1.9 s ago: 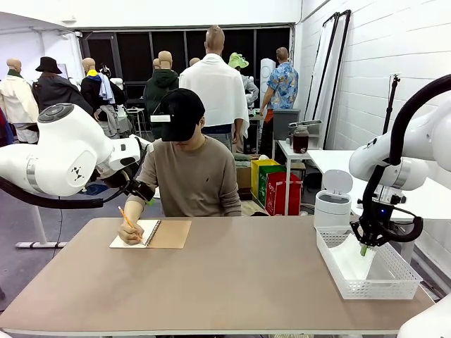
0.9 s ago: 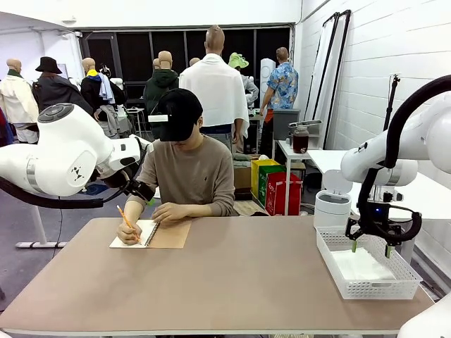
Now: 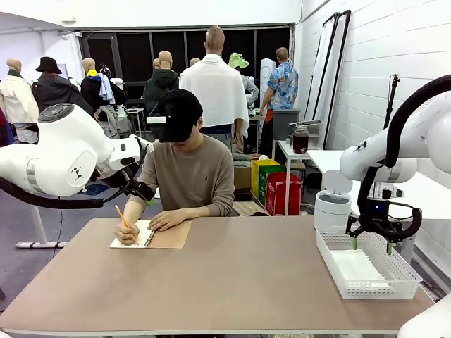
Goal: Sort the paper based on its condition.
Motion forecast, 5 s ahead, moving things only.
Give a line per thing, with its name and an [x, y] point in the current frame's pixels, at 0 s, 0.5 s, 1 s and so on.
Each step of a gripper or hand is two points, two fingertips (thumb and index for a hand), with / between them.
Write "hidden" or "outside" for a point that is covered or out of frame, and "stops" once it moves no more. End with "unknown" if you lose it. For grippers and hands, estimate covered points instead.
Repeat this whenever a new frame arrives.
orange pencil: [127, 225] [127, 224] [125, 224] [124, 224] [123, 223] [122, 223] [120, 223] [117, 223] [116, 223] stops
hand on the left: [135, 234]/[135, 239] [134, 233]/[134, 239] [132, 233]/[131, 239] [131, 233]/[130, 239] [130, 233]/[129, 239] [129, 233]/[127, 239] [128, 233]/[126, 239] [124, 233]/[123, 239] [123, 233]/[122, 239] [122, 233]/[121, 239] [119, 233]/[117, 239]
robot's right gripper: [388, 255]/[357, 250] [388, 254]/[356, 249] [372, 219]/[341, 216] [345, 193]/[317, 194] [329, 193]/[307, 196] [325, 192]/[306, 196] [315, 188]/[298, 191] stops

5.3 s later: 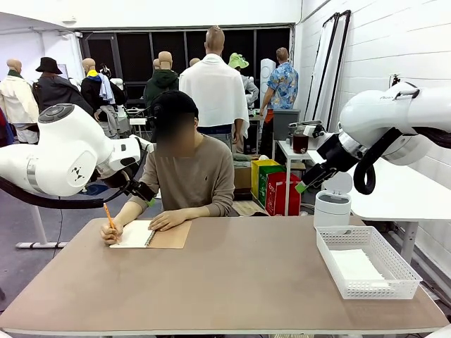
orange pencil: [111, 224] [110, 225] [109, 225] [118, 221] [166, 214] [195, 225] [201, 232] stops
hand on the left: [118, 233]/[116, 239] [115, 233]/[113, 239] [114, 233]/[112, 239] [122, 228]/[119, 234] [153, 212]/[148, 219] [142, 227]/[137, 234] [142, 238]/[139, 245] [144, 237]/[141, 243] [146, 235]/[139, 244] [150, 234]/[142, 242] [155, 231]/[149, 237]
hand on the right: [153, 220]/[148, 228] [153, 220]/[148, 228] [153, 220]/[148, 228] [155, 217]/[151, 225] [170, 207]/[171, 214] [195, 217]/[194, 225] [199, 223]/[197, 230] [184, 220]/[181, 229] [161, 224]/[156, 237] [157, 228]/[150, 242] [157, 228]/[150, 242]

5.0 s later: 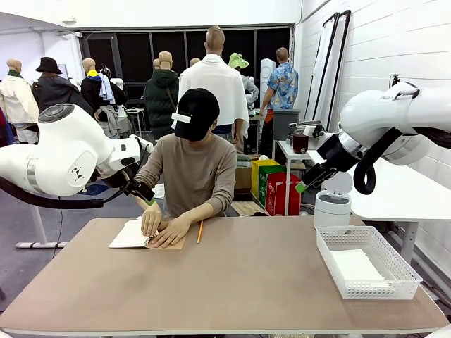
white notebook page: [140, 229] [141, 220] [141, 212] [144, 208] [147, 200] [151, 191] [159, 196] [167, 199] [169, 200] [179, 201] [176, 196]
hand on the left: [155, 231]/[149, 237] [155, 223]/[144, 230] [156, 217]/[142, 225] [158, 222]/[151, 228] [162, 210]/[157, 214] [168, 193]/[162, 196] [166, 194]/[165, 201] [160, 189]/[166, 204] [161, 193]/[168, 204] [171, 192]/[177, 200] [170, 185]/[177, 189]
hand on the right: [157, 228]/[150, 242] [157, 228]/[150, 242] [157, 228]/[150, 242] [157, 228]/[150, 242] [158, 227]/[151, 241] [159, 226]/[153, 239] [173, 198]/[167, 208] [181, 206]/[178, 210] [182, 205]/[177, 211] [189, 198]/[179, 205] [182, 191]/[173, 194]

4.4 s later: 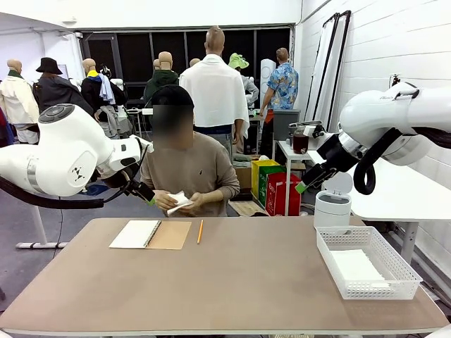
white notebook page: [179, 202] [177, 197] [174, 192] [172, 187] [173, 188] [173, 190] [169, 195] [168, 196] [173, 208] [209, 258] [207, 259]
hand on the left: [171, 194]/[177, 203] [170, 187]/[177, 191] [169, 180]/[177, 179] [168, 173]/[177, 168] [168, 177]/[175, 182] [168, 182]/[174, 197] [163, 186]/[168, 203] [164, 184]/[177, 206] [162, 185]/[168, 210] [159, 194]/[157, 210] [162, 197]/[161, 210]
hand on the right: [190, 199]/[180, 208] [183, 193]/[174, 196] [176, 186]/[168, 184] [169, 180]/[163, 173] [172, 177]/[165, 175] [174, 175]/[166, 177] [170, 182]/[161, 185] [168, 184]/[159, 189] [175, 192]/[174, 204] [218, 209]/[230, 218] [210, 213]/[219, 221]

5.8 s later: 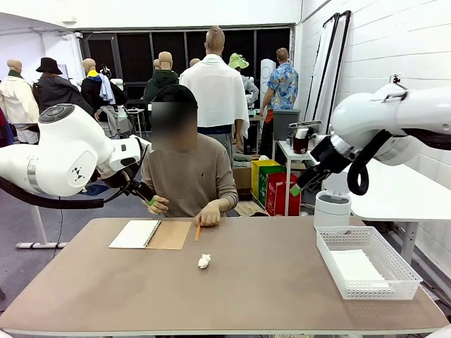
orange pencil: [198, 230] [152, 201] [122, 220] [127, 226] [128, 227] [128, 227] [126, 226] [125, 226] [123, 226] [121, 226] [120, 226]
hand on the left: [167, 201]/[167, 209] [152, 202]/[149, 210] [133, 226]/[135, 233] [137, 232]/[138, 239] [137, 233]/[138, 239] [137, 233]/[137, 239] [136, 234]/[135, 239] [134, 234]/[133, 239] [132, 234]/[132, 240] [131, 234]/[130, 240] [128, 234]/[128, 240]
hand on the right: [197, 218]/[201, 225] [166, 193]/[166, 204] [152, 220]/[147, 230] [152, 225]/[147, 234] [154, 222]/[144, 238] stops
robot's right gripper: [308, 188]/[293, 193] [275, 199]/[260, 208] [257, 204]/[243, 214] [257, 205]/[243, 214] [242, 215]/[228, 226] [225, 237]/[212, 249] [216, 242]/[204, 254] [215, 242]/[202, 255] [215, 244]/[203, 256] [214, 253]/[203, 266] [212, 254]/[201, 266]

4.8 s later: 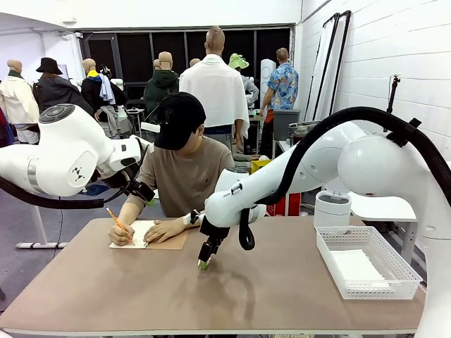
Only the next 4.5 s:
white notebook page: [204, 261] [205, 261] [205, 261] [205, 262] [215, 245] [248, 211] [276, 196] [283, 192] [296, 186] [318, 185]
orange pencil: [121, 226] [119, 225] [117, 225] [116, 225] [116, 225] [114, 225] [112, 226] stops
hand on the left: [130, 234]/[129, 240] [127, 234]/[127, 240] [126, 234]/[125, 240] [125, 234]/[124, 240] [124, 233]/[123, 239] [121, 233]/[120, 240] [119, 234]/[119, 240] [118, 233]/[117, 239] stops
robot's right gripper: [213, 254]/[201, 267] [211, 254]/[200, 267] [207, 258]/[200, 266] [204, 259]/[202, 262] [207, 254]/[205, 255] [249, 205]/[247, 207] [281, 194]/[278, 195] [279, 194]/[276, 195] [299, 182]/[296, 183] [321, 180]/[318, 181]

